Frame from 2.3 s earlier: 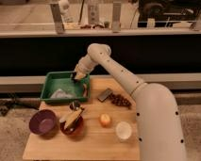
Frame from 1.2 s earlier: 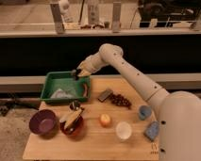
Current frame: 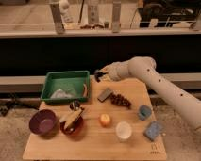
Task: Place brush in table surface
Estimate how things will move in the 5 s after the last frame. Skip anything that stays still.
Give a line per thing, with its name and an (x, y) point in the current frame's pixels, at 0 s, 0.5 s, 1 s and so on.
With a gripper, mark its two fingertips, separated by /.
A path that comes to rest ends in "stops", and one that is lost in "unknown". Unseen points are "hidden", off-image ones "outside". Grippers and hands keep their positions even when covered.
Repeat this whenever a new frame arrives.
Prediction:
black-handled dish brush: (98, 76) (106, 78) (113, 81) (117, 82) (120, 83) (123, 84) (124, 84) (124, 83) (123, 83) (124, 84) (125, 85)
robot's right gripper: (101, 73)/(101, 72) (109, 76)/(110, 74) (115, 78)/(116, 76) (119, 78)/(119, 77) (122, 79)/(122, 78) (125, 80)/(125, 79) (127, 81)/(127, 80) (125, 80)/(126, 79) (125, 80)/(125, 79) (127, 82)/(127, 81) (127, 88)/(132, 80)

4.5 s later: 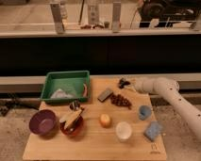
black-handled dish brush: (124, 84) (125, 85) (125, 86) (125, 92) stops
robot's right gripper: (127, 82)/(127, 81) (127, 88)/(132, 80) (126, 93)/(135, 77) (125, 93)/(134, 77) (122, 92)/(129, 75) (121, 91)/(126, 73) stops

